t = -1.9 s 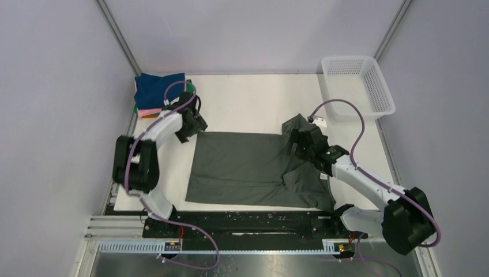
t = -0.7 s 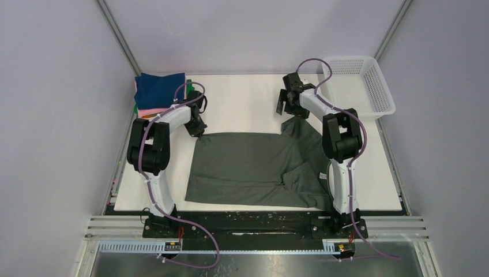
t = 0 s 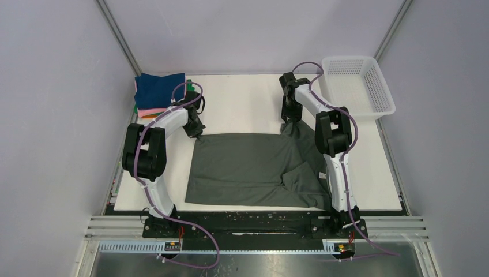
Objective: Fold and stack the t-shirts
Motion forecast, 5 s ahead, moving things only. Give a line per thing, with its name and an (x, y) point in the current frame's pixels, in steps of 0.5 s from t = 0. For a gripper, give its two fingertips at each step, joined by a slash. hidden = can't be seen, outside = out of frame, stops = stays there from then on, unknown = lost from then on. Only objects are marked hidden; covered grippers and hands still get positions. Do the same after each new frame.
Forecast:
dark grey t-shirt: (261, 168) (261, 169) (260, 173) (259, 178) (258, 182) (258, 182) (259, 183) (261, 185) (262, 184) (257, 170) (254, 159)
robot's left gripper: (197, 136)/(197, 136) (196, 137)/(197, 137) (195, 145)/(196, 145) (192, 155)/(192, 155) (189, 176)/(191, 174) (180, 167)/(198, 153) (196, 169)/(214, 158) (194, 171)/(213, 160) (204, 170)/(222, 161) (206, 175)/(223, 164) (220, 198)/(235, 186)
robot's right gripper: (287, 122)/(295, 123) (294, 126)/(294, 126) (298, 138)/(298, 138) (303, 156)/(303, 156) (300, 186)/(315, 191) (291, 171)/(311, 175) (272, 173)/(293, 174) (299, 181)/(321, 187) (293, 178)/(313, 185) (276, 144)/(294, 151) (255, 116)/(272, 121)

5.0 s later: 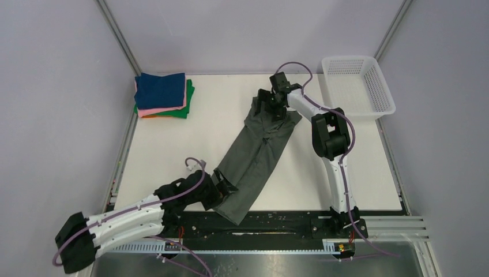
dark grey t-shirt: (254, 158) (253, 160) (250, 161) (250, 161) (250, 154) (250, 150) (251, 150) stops
robot's left gripper: (222, 201)/(237, 190) (232, 192)/(253, 185) (216, 186)/(238, 183) (227, 203)/(249, 206) (236, 199)/(257, 202) (245, 190)/(267, 189) (242, 192)/(265, 193) (241, 192)/(264, 193) (243, 194)/(266, 195) (244, 197)/(268, 200) (220, 196)/(243, 195)
robot's right gripper: (255, 115)/(272, 120) (265, 110)/(284, 114) (258, 138)/(277, 141) (260, 136)/(279, 140) (256, 120)/(274, 125) (255, 108)/(272, 112) (262, 97)/(281, 100) (236, 133)/(248, 138) (237, 144)/(248, 152) (239, 140)/(250, 150) (239, 139)/(250, 148)

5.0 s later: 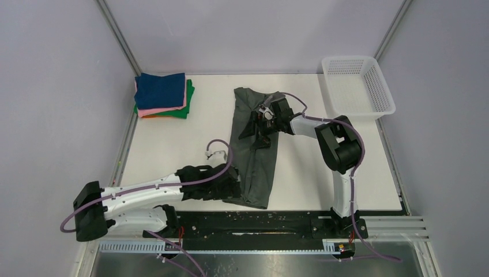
dark grey t-shirt: (254, 148) (254, 147) (254, 147) (253, 149) (253, 154) (253, 147) (253, 138) (253, 133) stops
robot's left gripper: (218, 195)/(241, 192) (219, 197)/(234, 195) (227, 195)/(228, 195) (224, 197)/(225, 197) (226, 202)/(226, 202) (229, 194)/(229, 194) (233, 153)/(234, 153) (233, 133)/(233, 133) (225, 130)/(237, 128) (209, 139)/(229, 133) (186, 168)/(206, 158)
robot's right gripper: (239, 138)/(250, 147) (255, 148)/(269, 153) (263, 201)/(278, 201) (258, 206)/(265, 206) (268, 214)/(268, 214) (267, 207)/(268, 207) (267, 164)/(268, 164) (269, 143)/(269, 143) (265, 133)/(273, 136) (259, 140)/(276, 144) (235, 148)/(252, 145)

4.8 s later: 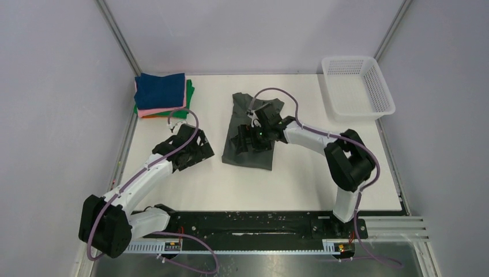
dark grey t-shirt: (252, 132) (254, 130) (255, 129) (256, 129) (255, 131) (253, 135) (252, 140) (247, 158) (242, 172) (241, 171) (238, 170)
robot's left gripper: (190, 163)/(210, 153) (187, 169)/(207, 159) (211, 164)/(227, 156) (230, 158)/(234, 157) (231, 160)/(231, 160) (228, 163)/(229, 163) (225, 169)/(225, 169) (214, 179)/(215, 179) (204, 174)/(204, 174) (203, 164)/(204, 164) (200, 160)/(200, 159)
robot's right gripper: (237, 153)/(254, 152) (242, 127)/(260, 127) (260, 119)/(278, 121) (271, 147)/(287, 153) (266, 157)/(277, 162) (266, 167)/(272, 169) (265, 176)/(268, 177) (267, 193)/(267, 193) (266, 199)/(266, 199) (262, 196)/(262, 196) (260, 186)/(260, 186)

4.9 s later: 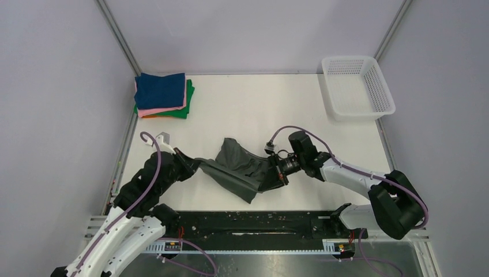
dark grey t-shirt: (238, 171) (238, 166) (240, 164) (241, 164) (241, 164) (242, 162) (243, 160) (242, 159) (243, 160) (245, 160) (248, 160)
robot's left gripper: (199, 161)/(199, 161) (211, 148)/(211, 148) (218, 138)/(219, 137) (216, 132)/(234, 123) (229, 144)/(247, 137) (231, 141)/(249, 133) (216, 138)/(234, 128) (220, 167)/(238, 159) (216, 166)/(234, 158) (214, 156)/(233, 150) (238, 149)/(238, 149)
robot's right gripper: (259, 190)/(259, 190) (265, 175)/(265, 175) (267, 164)/(267, 164) (271, 149)/(283, 160) (254, 160)/(267, 164) (252, 148)/(267, 153) (256, 138)/(271, 142) (240, 169)/(251, 174) (245, 168)/(257, 172) (268, 158)/(285, 154) (279, 158)/(299, 153)

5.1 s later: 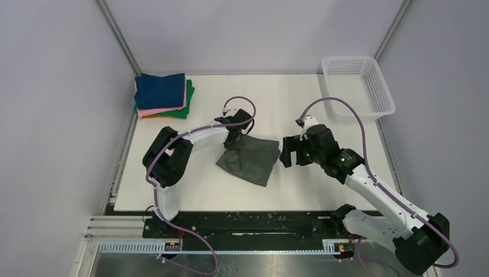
dark grey t-shirt: (249, 159) (226, 130) (200, 103) (189, 81) (180, 72) (170, 77) (164, 81) (160, 84) stops
robot's left gripper: (233, 147)/(234, 147) (211, 115)/(211, 115) (188, 87)/(188, 87) (180, 67)/(180, 68) (172, 60)/(173, 60) (159, 64)/(160, 64) (146, 70)/(146, 70) (138, 77)/(142, 77) (131, 80)/(149, 77) (157, 83)/(179, 72) (174, 150)/(194, 142)
robot's right gripper: (280, 157)/(300, 152) (291, 154)/(312, 151) (291, 153)/(312, 150) (289, 153)/(311, 149) (288, 153)/(310, 150) (288, 154)/(310, 151) (289, 151)/(311, 148) (292, 149)/(315, 146) (295, 146)/(318, 145) (303, 148)/(326, 151) (304, 157)/(326, 160)

